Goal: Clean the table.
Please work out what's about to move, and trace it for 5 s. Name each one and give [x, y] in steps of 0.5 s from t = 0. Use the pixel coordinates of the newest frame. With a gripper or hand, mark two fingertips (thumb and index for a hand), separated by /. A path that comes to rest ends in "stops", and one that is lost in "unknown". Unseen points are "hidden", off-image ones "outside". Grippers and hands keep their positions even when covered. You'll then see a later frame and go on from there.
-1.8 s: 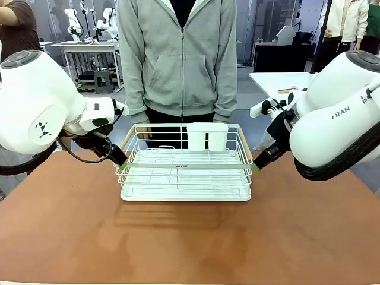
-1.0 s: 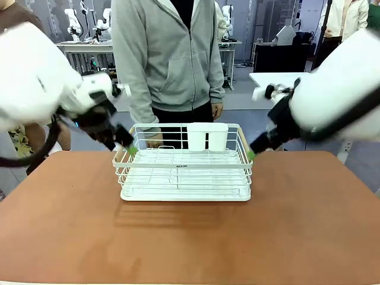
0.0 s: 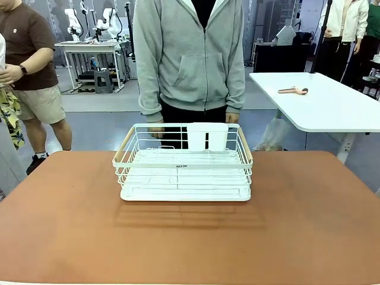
pink-handled lint roller: [295, 90] [295, 90] [295, 90] [295, 90] [296, 84] [269, 77] [200, 85] [105, 99] [86, 106] [87, 111] [88, 116]
hand on the left: [163, 134]/[160, 138] [187, 135]/[183, 140] [191, 142]/[187, 147] [221, 126]/[217, 131] [253, 94]/[251, 101] [262, 70]/[260, 78] [200, 84]/[195, 91] [101, 96]/[96, 107] [81, 102]/[76, 114] [83, 105]/[78, 118] [84, 109]/[80, 122]
hand on the right: [227, 121]/[230, 126] [230, 119]/[232, 124] [250, 94]/[252, 100] [270, 88]/[274, 92] [286, 81]/[288, 85] [272, 70]/[270, 77] [211, 72]/[207, 80] [222, 122]/[223, 129] [229, 137]/[231, 143] [230, 140]/[233, 146] [231, 143]/[234, 149]

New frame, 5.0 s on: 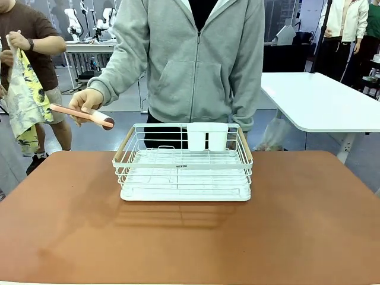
pink-handled lint roller: [88, 116] [83, 114] [77, 112] stops
hand on the left: [84, 109]/[80, 122] [79, 107]/[75, 121] [74, 105]/[70, 119] [73, 103]/[69, 118] [74, 104]/[70, 118] [74, 105]/[71, 119] [74, 105]/[71, 120] [73, 105]/[72, 122] [109, 123]/[107, 133] [139, 140]/[135, 144] [131, 143]/[124, 150]
hand on the right: [231, 143]/[234, 149] [230, 142]/[233, 149] [229, 142]/[232, 148] [229, 141]/[232, 148] [229, 141]/[231, 148] [229, 141]/[231, 148] [229, 141]/[231, 148] [229, 141]/[231, 148] [229, 141]/[231, 148] [234, 140]/[237, 146] [246, 143]/[251, 152]
robot's left gripper: outside [20, 78]/[6, 109] [42, 83]/[29, 113] [52, 87]/[38, 117] [55, 89]/[42, 119] [64, 97]/[53, 121] [66, 105]/[62, 114] stops

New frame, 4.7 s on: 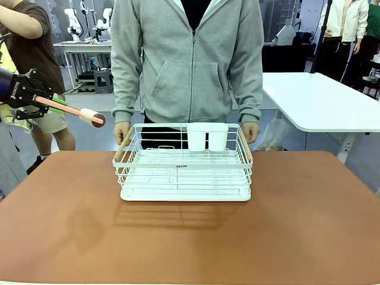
white wire dish rack: [185, 163] [185, 163] [189, 145] [195, 126] [197, 108] [181, 101] [165, 92] [169, 91] [178, 92] [188, 93] [190, 93]
pink-handled lint roller: [77, 112] [77, 112] [77, 112] [77, 112] [76, 111] [80, 117] [98, 147] [103, 156] [118, 163] [132, 170] [138, 175]
hand on the left: [126, 138]/[121, 144] [134, 146]/[126, 154] [144, 129]/[132, 137] [151, 115]/[138, 124] [152, 105]/[140, 114] [140, 97]/[130, 106] [130, 90]/[120, 98] [134, 90]/[125, 99] [142, 91]/[133, 99] [149, 92]/[140, 100] [151, 91]/[142, 99]
hand on the right: [246, 138]/[249, 144] [246, 147]/[252, 158] [241, 132]/[253, 141] [243, 117]/[255, 125] [243, 103]/[254, 112] [223, 96]/[231, 106] [208, 86]/[213, 96] [212, 85]/[218, 95] [221, 87]/[226, 96] [229, 88]/[235, 98] [231, 88]/[238, 97]
robot's left gripper: [66, 105]/[64, 112] [66, 105]/[64, 112] [66, 105]/[64, 112] [66, 105]/[64, 112] [66, 105]/[64, 112] [70, 102]/[67, 108] [91, 140]/[87, 143] [92, 143]/[88, 146] [110, 150]/[107, 153] [127, 160]/[124, 163] [130, 167]/[127, 171]

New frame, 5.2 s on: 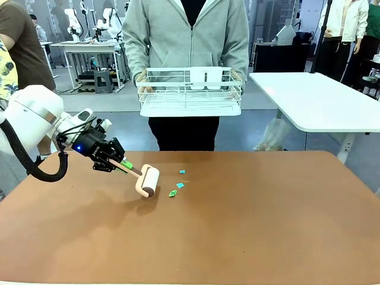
pink-handled lint roller: [140, 178] [143, 185] [168, 187] [193, 189] [184, 181] [153, 167] [126, 155] [113, 154] [100, 152] [104, 152] [112, 153]
green paper scrap: [173, 194] [173, 194] hidden hidden hidden hidden hidden hidden hidden hidden [130, 157]
blue paper scrap: [180, 185] [180, 185] [197, 185] [214, 184] hidden hidden hidden hidden hidden hidden [133, 152]
robot's left gripper: [131, 169]/[129, 173] [134, 176]/[131, 179] [137, 176]/[134, 179] [178, 180]/[174, 184] [196, 181]/[193, 185] [184, 154]/[180, 158] [108, 145]/[105, 149] [88, 141]/[85, 145] [88, 142]/[85, 146] [102, 144]/[99, 148] [107, 145]/[104, 148]

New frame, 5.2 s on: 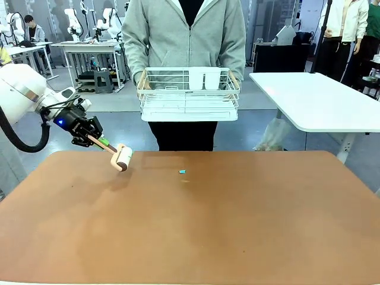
pink-handled lint roller: [115, 153] [118, 161] [118, 163] [129, 163] [173, 164] [194, 163] [193, 150] [131, 129] [85, 119] [80, 116] [80, 116]
green paper scrap: [130, 157] [133, 164] [134, 166] [135, 166] hidden hidden hidden hidden hidden hidden hidden
blue paper scrap: [133, 152] [135, 160] [136, 162] [137, 163] hidden hidden hidden hidden hidden hidden hidden
robot's left gripper: [108, 145]/[105, 148] [111, 154]/[108, 157] [111, 155]/[108, 158] [115, 155]/[112, 158] [172, 157]/[169, 161] [196, 158]/[193, 161] [197, 151]/[193, 153] [131, 119]/[126, 121] [73, 107]/[67, 108] stops

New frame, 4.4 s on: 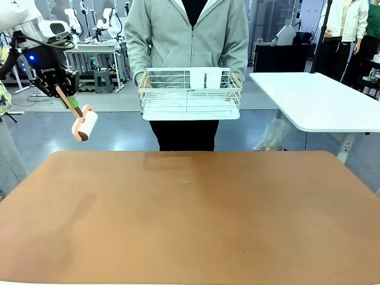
white wire dish rack: [191, 94] [192, 97] [188, 110] [184, 124] [183, 141] [181, 157] [180, 164] stops
pink-handled lint roller: [80, 116] [80, 116] [80, 116] [80, 116] [80, 116] [80, 116] [80, 116] [80, 116] [77, 115] [71, 120] [89, 128]
hand on the left: [151, 90]/[143, 99] [153, 91]/[145, 100] [146, 102]/[140, 110] [141, 112]/[135, 120] [138, 123]/[132, 129] [135, 134]/[128, 139] [143, 137]/[139, 141] [152, 136]/[148, 140] [149, 135]/[145, 140] stops
hand on the right: [231, 89]/[237, 99] [235, 91]/[240, 100] [233, 101]/[238, 110] [232, 112]/[237, 120] [232, 122]/[236, 129] [232, 132]/[236, 138] [236, 136]/[240, 142] [230, 137]/[233, 143] [217, 134]/[219, 141] [211, 131]/[213, 138] [212, 132]/[215, 138]
robot's left gripper: [75, 107]/[70, 107] [75, 107]/[70, 107] [75, 107]/[70, 107] [75, 107]/[70, 107] [75, 107]/[70, 107] [75, 107]/[70, 107] [75, 107]/[70, 107] [75, 107]/[70, 107] [76, 105]/[70, 106] [70, 109]/[63, 110] [89, 116]/[86, 120]

